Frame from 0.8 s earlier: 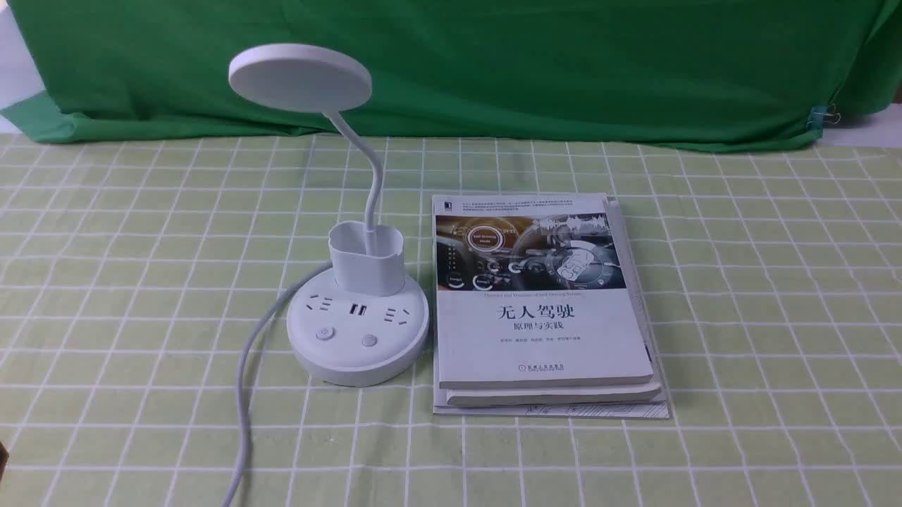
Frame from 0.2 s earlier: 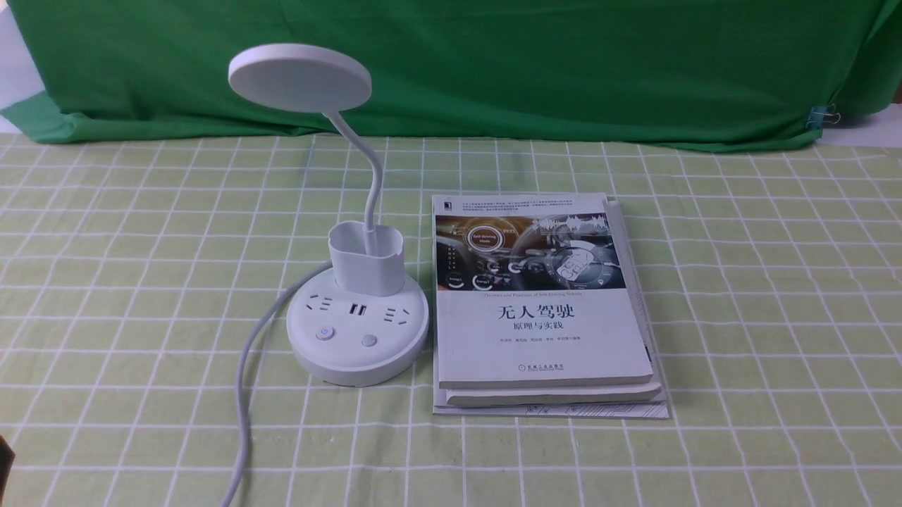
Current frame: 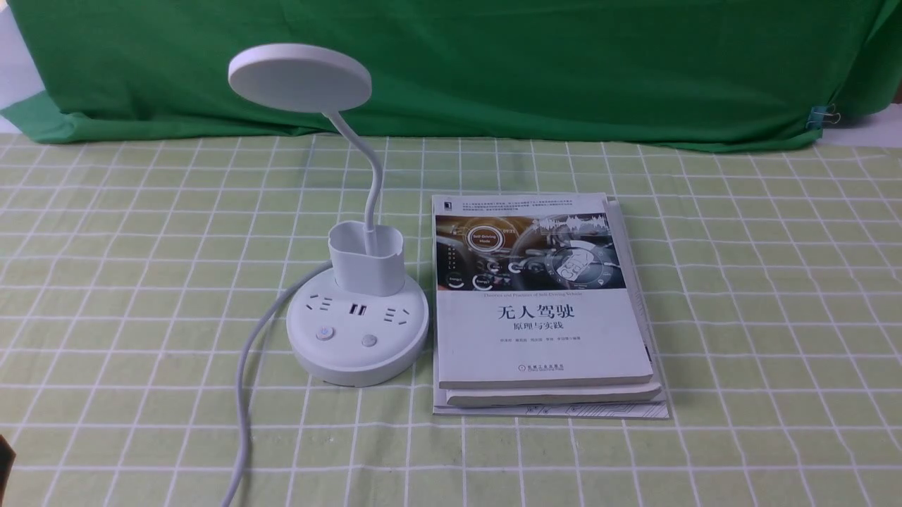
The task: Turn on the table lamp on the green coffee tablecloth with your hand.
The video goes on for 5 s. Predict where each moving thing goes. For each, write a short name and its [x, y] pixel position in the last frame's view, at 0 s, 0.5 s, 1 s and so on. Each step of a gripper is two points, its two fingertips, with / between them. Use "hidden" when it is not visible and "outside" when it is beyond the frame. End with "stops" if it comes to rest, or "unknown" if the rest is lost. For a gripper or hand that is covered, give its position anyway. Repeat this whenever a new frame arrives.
robot's left gripper: outside outside outside outside [88, 287]/[91, 286] [266, 336]/[268, 336] [361, 321]/[362, 322] [370, 335]/[371, 335] [370, 337]/[372, 338] [325, 325]/[327, 326] [196, 377]/[199, 378]

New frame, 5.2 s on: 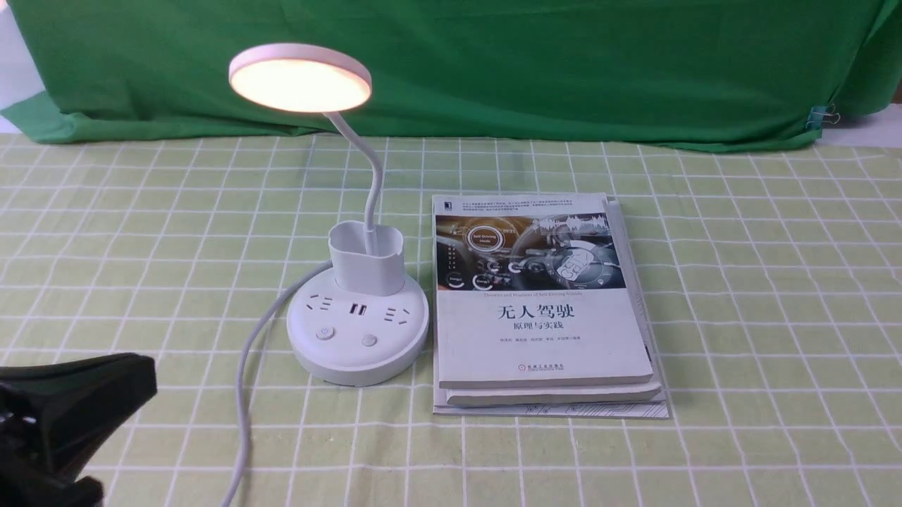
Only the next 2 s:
robot's left gripper: [145, 380]/[148, 381] [108, 378]/[110, 379] [107, 378]/[110, 380] outside [27, 469]/[30, 469]

